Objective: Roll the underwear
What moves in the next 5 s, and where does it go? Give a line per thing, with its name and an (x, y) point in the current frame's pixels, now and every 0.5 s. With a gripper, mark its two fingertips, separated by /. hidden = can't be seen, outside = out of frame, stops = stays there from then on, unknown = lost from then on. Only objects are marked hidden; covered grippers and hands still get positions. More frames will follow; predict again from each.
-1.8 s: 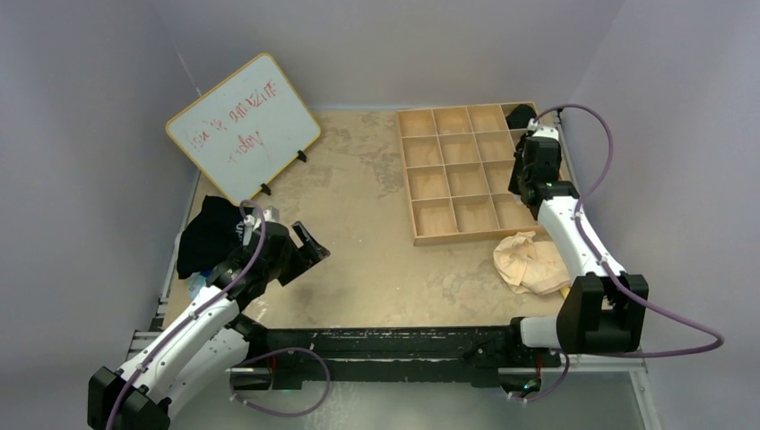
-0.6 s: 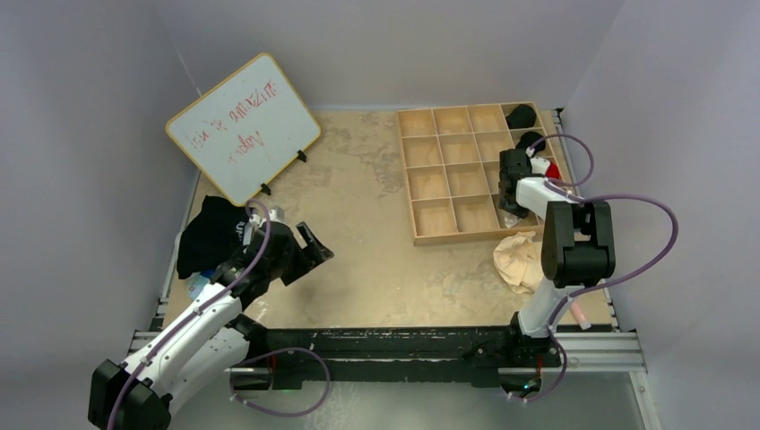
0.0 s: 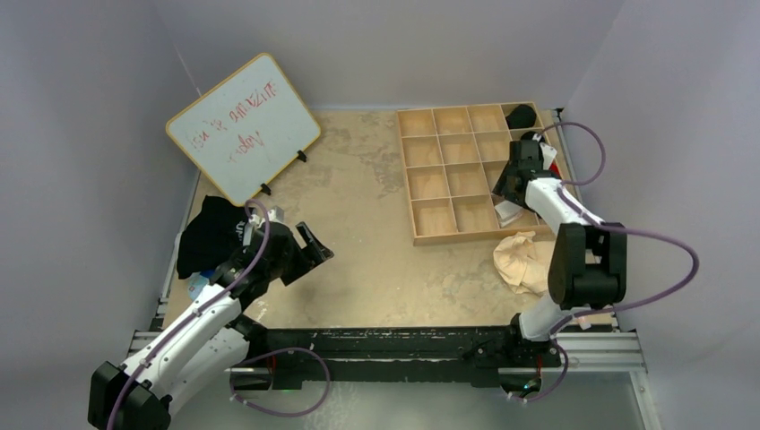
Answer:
beige underwear: (531, 263) (531, 263) (531, 263) (532, 262) (530, 244) (426, 212) (361, 250) (370, 271) (370, 271) (370, 271) (360, 265)
robot's left gripper: (309, 267)/(332, 253) (308, 267)/(331, 253) (306, 268)/(329, 253) (298, 267)/(327, 251) (298, 264)/(327, 248) (287, 266)/(315, 246) (270, 262)/(294, 236) (293, 272)/(312, 250) (322, 298)/(341, 280) (334, 277)/(336, 275) (314, 245)/(316, 244)
robot's right gripper: (505, 194)/(527, 204) (504, 200)/(512, 203) (507, 183)/(534, 197) (513, 237)/(529, 246) (534, 209)/(534, 209) (420, 163)/(420, 163) (376, 215)/(376, 215) (403, 249)/(417, 245) (379, 245)/(387, 238) (375, 282)/(381, 275) (374, 314)/(379, 307)

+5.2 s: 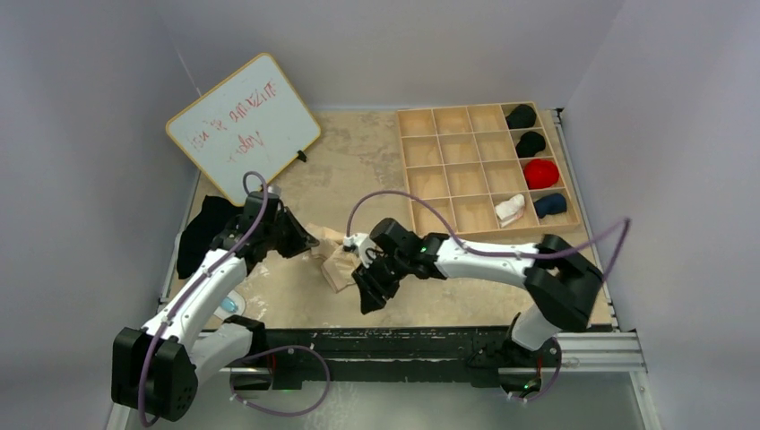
beige underwear: (354, 261) (356, 262) (358, 263) (360, 263) (366, 260) (378, 255) (386, 254) (384, 254) (368, 253) (350, 247) (343, 240)
robot's left gripper: (316, 243)/(317, 241) (324, 244)/(325, 242) (328, 239)/(329, 239) (339, 237)/(340, 236) (332, 234)/(341, 231) (314, 249)/(334, 235) (342, 275)/(362, 265) (358, 264)/(365, 262) (333, 244)/(335, 243) (298, 229)/(311, 225) (276, 225)/(299, 215)
robot's right gripper: (362, 310)/(369, 300) (360, 250)/(382, 226) (339, 255)/(345, 225) (344, 253)/(339, 222) (335, 241)/(335, 241) (362, 209)/(362, 209) (372, 212)/(372, 212) (373, 214)/(373, 214) (378, 206)/(378, 206) (373, 213)/(374, 213) (368, 199)/(387, 196)

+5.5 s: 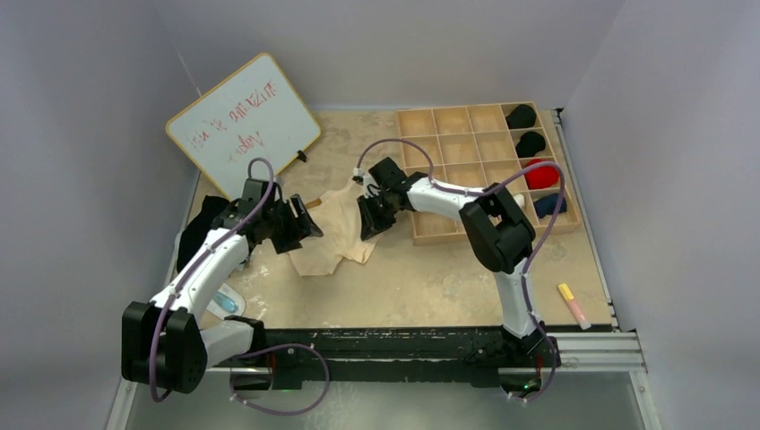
beige underwear: (335, 233) (353, 262) (359, 267) (358, 267) (357, 266) (353, 265) (352, 264) (352, 264) (345, 265) stops
robot's left gripper: (303, 243)/(321, 232) (291, 251)/(311, 236) (294, 248)/(315, 234) (301, 235)/(318, 226) (306, 231)/(309, 229) (294, 240)/(295, 239) (294, 232)/(311, 222) (294, 234)/(301, 231) (286, 241)/(288, 240) stops
robot's right gripper: (363, 238)/(366, 237) (369, 297)/(376, 294) (375, 234)/(387, 232) (381, 250)/(392, 246) (374, 246)/(385, 241) (372, 243)/(383, 238) (369, 241)/(380, 236) (370, 243)/(380, 238) (374, 234)/(386, 230) (367, 216)/(377, 213) (377, 213)/(380, 212)

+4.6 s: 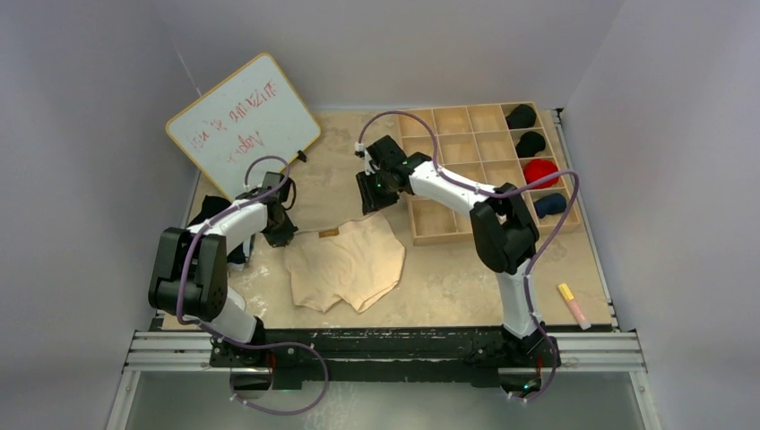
robot's left gripper: (284, 243)/(286, 242) (284, 244)/(286, 243) (273, 245)/(292, 234) (283, 264)/(302, 247) (295, 287)/(315, 268) (287, 295)/(309, 276) (275, 275)/(296, 251) (287, 281)/(302, 257) (277, 286)/(290, 261) (270, 282)/(283, 256) (270, 281)/(283, 256)
robot's right gripper: (365, 212)/(374, 209) (379, 211)/(382, 210) (367, 211)/(380, 206) (363, 229)/(376, 224) (358, 261)/(363, 258) (372, 273)/(373, 273) (345, 251)/(352, 247) (304, 237)/(312, 233) (293, 239)/(307, 229) (292, 240)/(297, 235) (292, 239)/(298, 231)

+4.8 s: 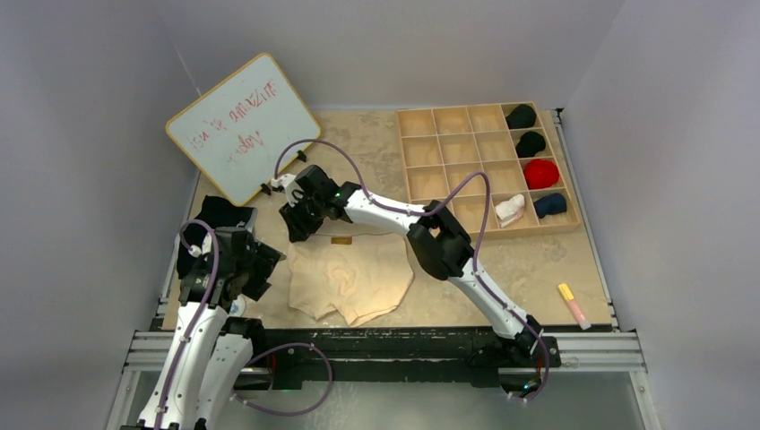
robot's left gripper: (270, 282)/(283, 256) (270, 280)/(284, 255) (270, 280)/(284, 254) (270, 279)/(283, 254) (270, 279)/(284, 254) (282, 277)/(296, 255) (286, 279)/(301, 259) (281, 245)/(303, 228) (287, 248)/(307, 236) (298, 241)/(300, 240) (297, 220)/(299, 219)
robot's right gripper: (291, 240)/(298, 232) (289, 234)/(296, 227) (285, 230)/(294, 220) (288, 234)/(295, 225) (295, 233)/(296, 232) (312, 214)/(312, 214) (323, 224)/(326, 222) (344, 277)/(351, 270) (356, 285)/(365, 276) (343, 302)/(351, 291) (333, 289)/(341, 278)

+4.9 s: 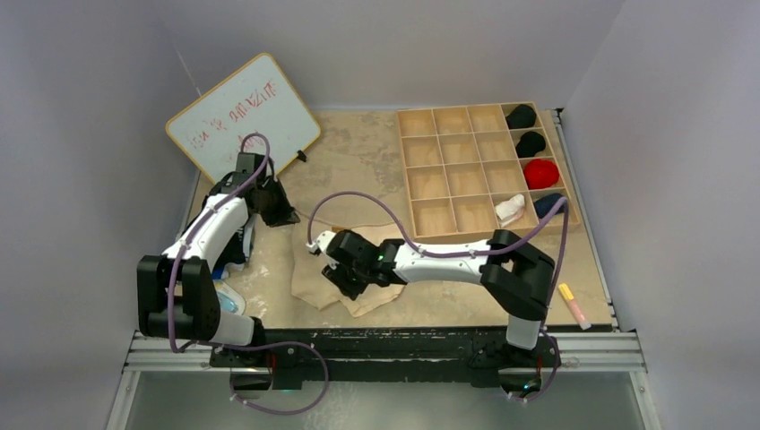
beige underwear: (348, 266) (350, 266) (350, 266) (347, 271) (343, 276) (336, 276) (331, 274) (347, 270) stops
robot's left gripper: (297, 220)/(299, 219) (298, 227)/(299, 226) (297, 228)/(298, 227) (296, 230)/(297, 229) (295, 230)/(296, 228) (282, 225)/(283, 224) (285, 227)/(287, 226) (292, 230)/(295, 228) (274, 244)/(289, 231) (259, 265)/(269, 245) (240, 257)/(250, 236)
robot's right gripper: (343, 292)/(349, 283) (296, 302)/(303, 287) (289, 299)/(297, 281) (297, 285)/(297, 285) (303, 275)/(309, 269) (304, 284)/(312, 274) (356, 276)/(364, 271) (359, 260)/(371, 253) (317, 246)/(331, 240) (291, 237)/(305, 228) (284, 243)/(297, 233)

